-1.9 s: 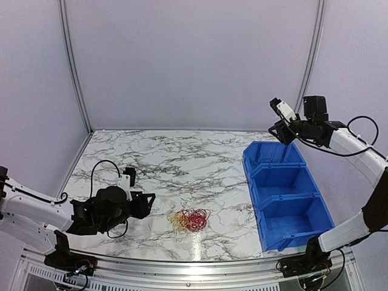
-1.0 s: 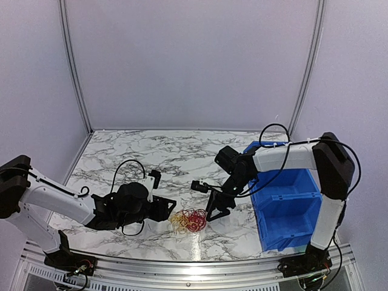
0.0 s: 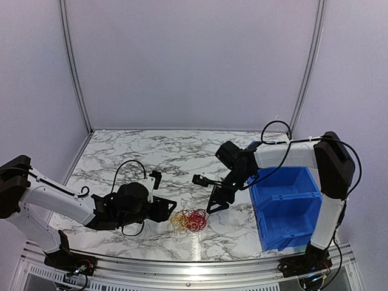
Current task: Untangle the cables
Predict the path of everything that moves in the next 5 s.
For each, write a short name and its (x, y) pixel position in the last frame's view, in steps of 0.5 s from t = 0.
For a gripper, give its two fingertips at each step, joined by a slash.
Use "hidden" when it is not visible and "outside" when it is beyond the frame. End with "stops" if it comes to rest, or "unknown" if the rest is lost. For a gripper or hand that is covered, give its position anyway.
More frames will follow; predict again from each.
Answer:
red cable: (196, 219) (197, 219) (198, 219) (203, 217) (205, 211) (203, 200) (207, 183) (216, 158) (222, 146) (206, 187) (198, 200)
red cable: (195, 219) (195, 219) (196, 219) (202, 217) (205, 215) (205, 214) (205, 212) (204, 208) (196, 205) (176, 208) (173, 208)
red cable: (195, 222) (195, 222) (196, 221) (203, 219) (206, 217) (206, 216) (206, 213) (205, 210) (198, 207) (176, 210) (173, 211)
yellow cable bundle: (180, 223) (180, 223) (183, 224) (190, 223) (194, 222) (195, 221) (198, 219) (199, 219) (192, 219) (170, 221) (166, 220)
robot's left gripper: (163, 201)/(176, 204) (165, 202)/(178, 206) (180, 202)/(192, 207) (190, 204)/(201, 207) (197, 203)/(206, 205) (196, 205)/(203, 206) (196, 208)/(201, 208) (196, 207)/(199, 207) (190, 209)/(192, 209) (164, 202)/(165, 203) (156, 201)/(167, 203)
robot's right gripper: (208, 212)/(210, 205) (209, 213)/(209, 213) (206, 205)/(206, 205) (205, 205)/(205, 205) (203, 188)/(203, 188) (205, 141)/(205, 141) (222, 88)/(222, 88) (256, 26)/(256, 26) (273, 11)/(273, 11) (240, 126)/(240, 126) (216, 172)/(220, 159)

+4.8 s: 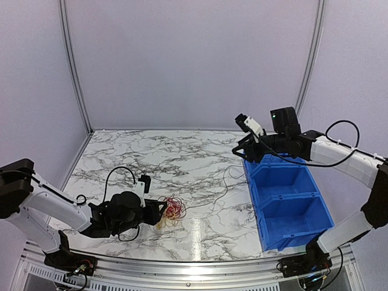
red cable: (199, 199) (196, 203) (192, 204) (190, 199) (193, 184) (201, 148) (204, 137) (192, 151) (193, 145) (230, 101) (228, 110)
red cable: (173, 208) (173, 209) (173, 210) (178, 212) (188, 214) (192, 208) (186, 206) (180, 209) (181, 210) (183, 212) (171, 215)
red cable: (173, 210) (173, 211) (173, 212) (178, 213) (189, 216) (192, 210) (186, 208) (179, 211) (180, 211) (182, 214) (171, 217)
yellow cable bundle: (167, 219) (166, 220) (166, 220) (170, 220) (180, 223) (187, 219) (184, 219) (178, 222) (178, 222) (177, 222) (166, 226)
robot's left gripper: (157, 202)/(166, 204) (160, 196)/(172, 197) (164, 195)/(176, 197) (173, 198)/(184, 200) (176, 203)/(186, 204) (178, 203)/(187, 204) (172, 203)/(182, 205) (159, 192)/(172, 200) (176, 188)/(185, 192) (191, 201)/(194, 202) (182, 200)/(186, 202)
robot's right gripper: (232, 152)/(238, 144) (205, 209)/(204, 191) (198, 211)/(196, 196) (192, 200)/(192, 200) (198, 132)/(198, 132) (214, 69)/(214, 69) (232, 49)/(232, 49) (214, 88)/(214, 88) (211, 88)/(211, 88) (267, 11)/(267, 11) (279, 19)/(279, 19)

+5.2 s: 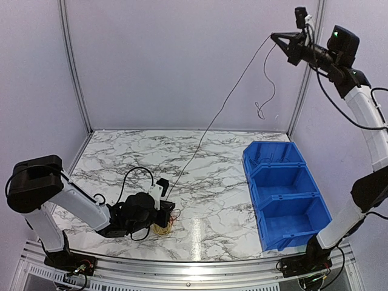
red cable: (227, 113) (200, 193) (191, 203) (188, 205) (191, 198) (188, 160) (222, 122) (243, 111) (263, 115) (262, 126) (261, 157)
red cable: (167, 218) (161, 219) (161, 219) (161, 219) (161, 219) (161, 218) (159, 218) (159, 218) (159, 218) (163, 218) (164, 218)
robot's left gripper: (172, 204)/(174, 205) (164, 206)/(165, 207) (164, 206)/(166, 207) (164, 206)/(166, 207) (162, 205)/(166, 207) (165, 204)/(169, 206) (163, 209)/(167, 210) (158, 208)/(167, 212) (159, 208)/(167, 211) (165, 207)/(173, 211) (166, 207)/(175, 211)
robot's right gripper: (270, 37)/(270, 37) (231, 134)/(235, 127) (192, 201)/(189, 184) (197, 233)/(191, 216) (184, 198)/(184, 198) (196, 106)/(196, 106) (236, 46)/(236, 46) (250, 49)/(250, 49) (278, 52)/(278, 52) (286, 63)/(286, 63) (282, 107)/(282, 107)

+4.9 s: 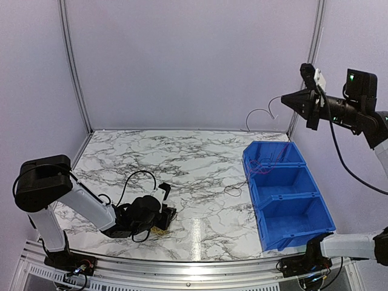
red cable: (260, 155) (265, 174) (267, 188) (267, 189) (267, 189) (267, 189) (267, 189) (267, 189) (267, 189) (267, 188) (263, 184)
red cable: (166, 216) (166, 216) (166, 216) (161, 214) (158, 213) stops
red cable: (164, 218) (164, 218) (164, 218) (159, 217) (156, 216) stops
robot's left gripper: (166, 207)/(175, 211) (166, 207)/(175, 211) (166, 207)/(175, 210) (160, 198)/(172, 202) (150, 194)/(162, 197) (147, 195)/(160, 199) (147, 197)/(160, 200) (150, 197)/(163, 201) (147, 198)/(160, 202) stops
robot's right gripper: (282, 99)/(282, 99) (291, 147)/(291, 147) (274, 173)/(277, 158) (247, 198)/(247, 185) (244, 197)/(245, 184) (240, 191)/(241, 186) (244, 167)/(244, 167) (244, 186)/(244, 175) (246, 188)/(245, 179) (246, 185)/(246, 181) (245, 163)/(245, 163)

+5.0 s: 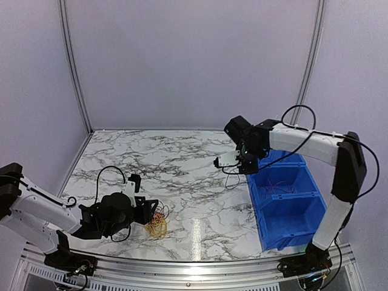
red cable: (263, 184) (270, 186) (271, 189) stops
red cable: (158, 213) (157, 212) (156, 212) (155, 212) (155, 212) (155, 212) (161, 208) (168, 209) (171, 207) (173, 205) (180, 196)
red cable: (156, 216) (156, 216) (155, 215) (154, 215) (154, 215) (154, 215) (159, 212) (166, 212) (170, 211) (172, 209) (180, 203)
yellow cable bundle: (156, 227) (156, 227) (156, 227) (156, 227) (156, 227) (156, 227) (161, 224) (166, 224) (169, 222) (172, 221) (180, 213)
robot's left gripper: (145, 199)/(158, 202) (145, 197)/(158, 200) (143, 195)/(157, 198) (133, 199)/(146, 201) (134, 203)/(147, 205) (133, 205)/(146, 208) (136, 206)/(150, 210) (154, 198)/(166, 203) (167, 201)/(168, 201) (168, 198)/(168, 198) (176, 195)/(180, 196)
robot's right gripper: (244, 166)/(244, 166) (280, 164)/(280, 164) (266, 160)/(269, 147) (208, 186)/(209, 175) (175, 209)/(175, 198) (163, 207)/(162, 203) (169, 202)/(169, 202) (175, 203)/(175, 203) (179, 209)/(179, 205) (179, 206)/(179, 204) (176, 190)/(176, 190)

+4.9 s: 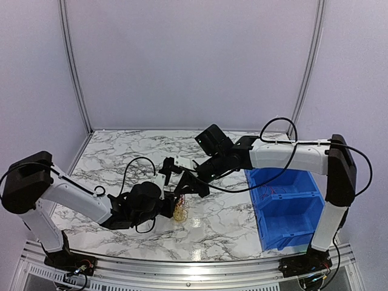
red cable: (179, 200) (191, 166) (207, 131) (189, 177) (179, 203) (179, 203) (178, 203) (177, 191) (202, 143) (236, 148) (271, 168)
red cable: (179, 203) (183, 203) (180, 204) (163, 203) (156, 206) (162, 210) (162, 209) (170, 210) stops
yellow cable bundle: (179, 213) (184, 214) (181, 215) (163, 216) (154, 218) (157, 221) stops
robot's left gripper: (174, 195)/(179, 196) (185, 193)/(187, 193) (174, 198)/(175, 198) (155, 196)/(155, 196) (155, 198)/(155, 198) (162, 203)/(162, 203) (158, 200)/(163, 202) (169, 200)/(171, 201) (167, 204)/(169, 205) (161, 203)/(168, 205) (159, 203)/(167, 206)
robot's right gripper: (176, 192)/(176, 192) (194, 116)/(194, 116) (244, 70)/(244, 70) (234, 169)/(234, 167) (204, 189)/(202, 172) (170, 192)/(168, 178) (161, 193)/(161, 193) (167, 170)/(167, 170) (205, 97)/(205, 97) (262, 81)/(262, 81) (287, 144)/(287, 144)

